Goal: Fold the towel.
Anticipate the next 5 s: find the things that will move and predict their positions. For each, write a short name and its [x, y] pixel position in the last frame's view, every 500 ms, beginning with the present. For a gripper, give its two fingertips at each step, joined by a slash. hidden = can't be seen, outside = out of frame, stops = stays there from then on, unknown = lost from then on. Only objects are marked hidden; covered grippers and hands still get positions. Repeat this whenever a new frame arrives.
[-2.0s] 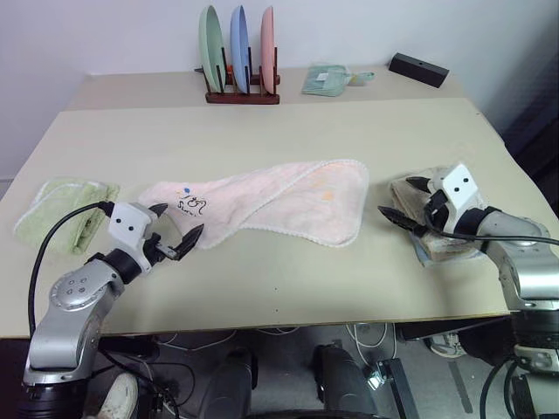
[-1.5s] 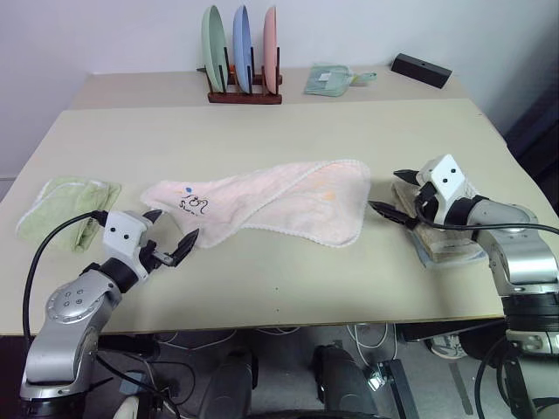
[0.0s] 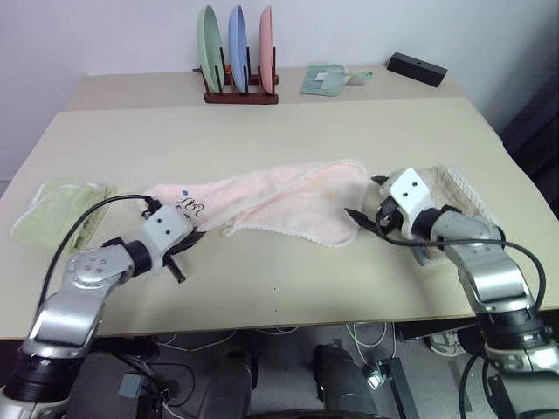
pink towel: [269, 203] [265, 208] [252, 209] [249, 210] [249, 210] [252, 205] [239, 202] [238, 223] [241, 219] [236, 216] [232, 216]
left gripper: [202, 230]/[206, 232] [189, 242]/[193, 244] [187, 259]/[191, 261] [182, 264]/[186, 267] [178, 264]/[182, 266] [156, 230]/[161, 233] [135, 224]/[139, 227] [128, 248]/[132, 251] [134, 219]/[138, 221] [134, 204]/[144, 210] [115, 174]/[153, 190]
right gripper: [370, 178]/[344, 208] [360, 166]/[346, 177] [355, 166]/[352, 170] [346, 162]/[343, 166] [339, 156]/[337, 159] [346, 165]/[344, 169] [348, 198]/[348, 204] [365, 224]/[365, 230] [351, 194]/[351, 201] [340, 186]/[338, 192] [370, 141]/[349, 180]

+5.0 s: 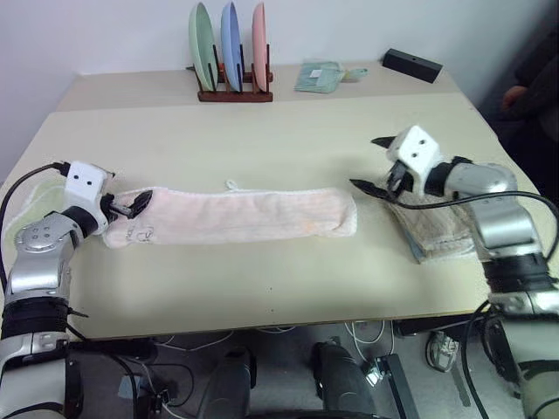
pink towel: [232, 216] [235, 216] [237, 216] [244, 216] [247, 217] [239, 218] stops
left gripper: [115, 174]/[153, 190] [224, 191]/[248, 224] [254, 211]/[273, 249] [256, 220]/[275, 257] [244, 214]/[265, 249] [215, 206]/[239, 236] [197, 209]/[223, 237] [197, 206]/[222, 235] [194, 208]/[220, 234] [178, 220]/[209, 243] [163, 254]/[191, 249]
right gripper: [370, 141]/[349, 180] [342, 242]/[318, 254] [328, 216]/[326, 211] [366, 223]/[362, 219] [327, 199]/[324, 200] [266, 205]/[262, 208] [240, 208]/[234, 217] [259, 183]/[246, 205] [257, 196]/[254, 200] [252, 213]/[249, 216] [253, 187]/[244, 225]

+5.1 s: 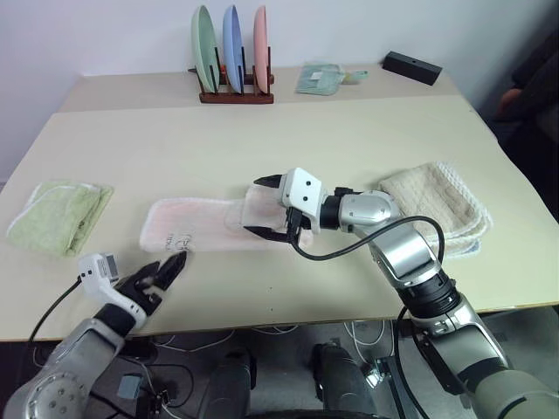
pink towel: [237, 219] [238, 216] [230, 211] [225, 209] [237, 219] [236, 219] [237, 220] [238, 222] [238, 221] [239, 221] [226, 204]
left gripper: [160, 261]/[187, 251] [170, 215]/[173, 211] [166, 191]/[169, 189] [185, 178]/[189, 176] [255, 233]/[262, 239] [228, 210]/[243, 226] [211, 190]/[214, 191] [229, 216]/[232, 217] [224, 217]/[227, 216] [219, 218]/[222, 214] [206, 207]/[208, 203]
right gripper: [253, 182]/[243, 227] [255, 200]/[245, 245] [269, 203]/[259, 247] [283, 205]/[272, 245] [300, 204]/[286, 242] [298, 193]/[285, 224] [265, 183]/[263, 188] [258, 220]/[255, 223] [269, 209]/[261, 231] [280, 199]/[268, 239] [282, 196]/[270, 240]

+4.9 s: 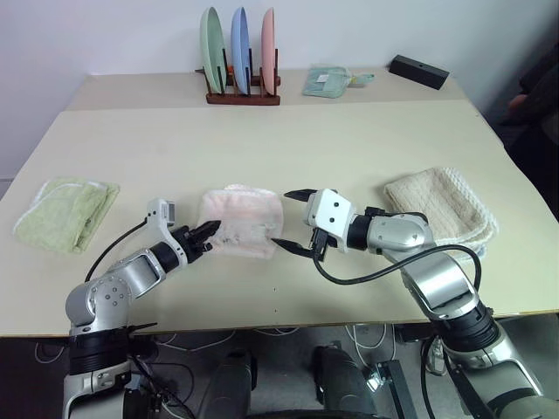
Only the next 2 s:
pink towel: [239, 221] [149, 178] [45, 197] [37, 203] [37, 203]
left gripper: [218, 223]/[221, 220] [136, 187]/[137, 183] [41, 215]/[39, 210] [35, 204]/[40, 197] [103, 152]/[152, 160]
right gripper: [284, 194]/[271, 238] [279, 200]/[268, 244] [280, 202]/[269, 246] [292, 198]/[278, 239] [329, 170]/[307, 203]

